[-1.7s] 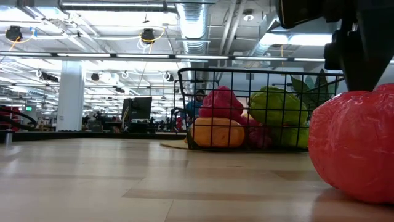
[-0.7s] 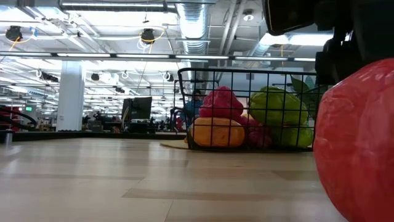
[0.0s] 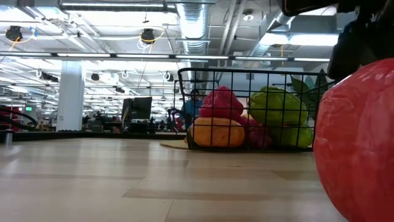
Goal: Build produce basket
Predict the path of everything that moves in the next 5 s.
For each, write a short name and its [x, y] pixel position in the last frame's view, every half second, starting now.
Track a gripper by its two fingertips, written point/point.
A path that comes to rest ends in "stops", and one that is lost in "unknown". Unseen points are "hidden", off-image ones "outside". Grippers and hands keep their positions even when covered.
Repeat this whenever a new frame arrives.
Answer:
red toy pumpkin: [393, 153] [393, 153] [393, 153] [393, 153] [393, 153] [393, 153] [393, 153] [393, 153] [393, 152] [386, 149] [347, 144]
robot's left gripper: outside outside outside outside outside outside outside outside [321, 79]/[321, 79] outside [349, 115]/[349, 115]

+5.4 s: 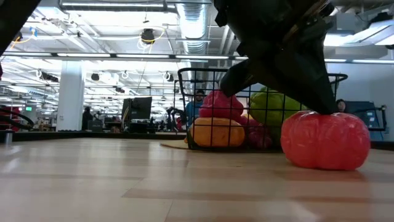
robot's left gripper: [328, 119]/[328, 119] [296, 53]/[296, 53] [272, 62]/[272, 62] [258, 62]/[258, 62] [128, 66]/[128, 66] outside outside outside outside outside outside
robot's right gripper: outside outside outside outside outside [356, 48]/[357, 48] [316, 86]/[316, 86] outside [369, 109]/[372, 116] [339, 111]/[343, 130] [330, 115]/[333, 130]

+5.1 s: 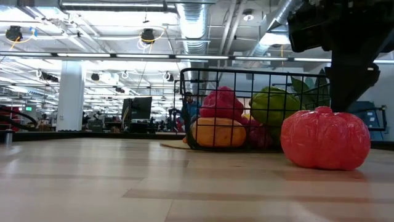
red toy pumpkin: [325, 139] [322, 140] [320, 140] [274, 137] [218, 133] [195, 131] stops
black wire basket of toy produce: [259, 111] [259, 111] [259, 111] [259, 111] [259, 111] [259, 111] [259, 111] [259, 111] [259, 111] [257, 112] [247, 114]
robot's right gripper: [330, 116]/[332, 131] [328, 135]/[331, 147] [332, 149]/[337, 160] [340, 156]/[340, 157] [345, 159]/[345, 159] [369, 159]/[370, 162] [317, 1]/[317, 39] outside [313, 86]/[313, 86] [249, 119]/[249, 119] [229, 109]/[229, 109]

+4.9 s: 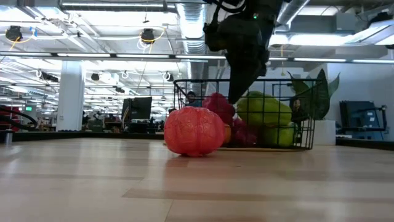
red toy pumpkin: [195, 131] [195, 131] [195, 131] [195, 131] [195, 131] [200, 132] [227, 132] [237, 132] [239, 132] stops
robot's left gripper: outside outside outside [222, 46]/[247, 15] [232, 56]/[260, 31] [209, 70]/[233, 47] [181, 117]/[210, 108] [215, 102]/[250, 88] [217, 95]/[246, 89] [212, 100]/[238, 99] [215, 135]/[242, 138]
robot's right gripper: [231, 113]/[231, 113] [250, 6]/[250, 6] outside outside outside outside outside outside outside outside outside

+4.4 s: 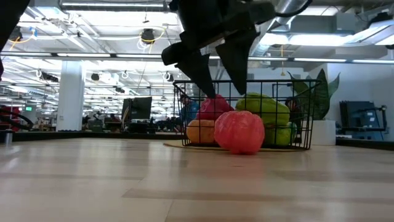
red toy pumpkin: [239, 132] [241, 132] [243, 132] [250, 132] [275, 133] [301, 134] [317, 135] [320, 135] stops
black wire basket of toy produce: [246, 115] [246, 115] [246, 115] [248, 115] [255, 115] [262, 116] [266, 117] stops
round tan placemat: [234, 146] [234, 146] [234, 146] [235, 145] [239, 144] [244, 144] stops
robot's left gripper: [215, 97]/[242, 93] [213, 136]/[240, 140] [230, 106]/[259, 105] [230, 114]/[255, 115] [233, 124]/[257, 126] [256, 126]/[259, 127] [272, 94]/[272, 94] [245, 62]/[245, 62] outside outside outside

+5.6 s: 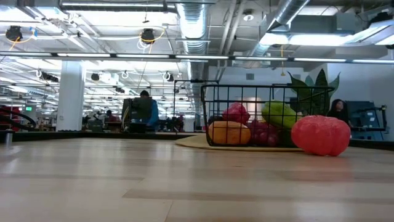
robot's right gripper: outside outside [382, 30]/[382, 30] [379, 29]/[379, 30] [380, 34]/[381, 40] [359, 43]/[366, 56] [337, 39]/[349, 58] [321, 54]/[336, 71] [319, 53]/[336, 71] [318, 78]/[338, 91] [329, 111]/[352, 120]

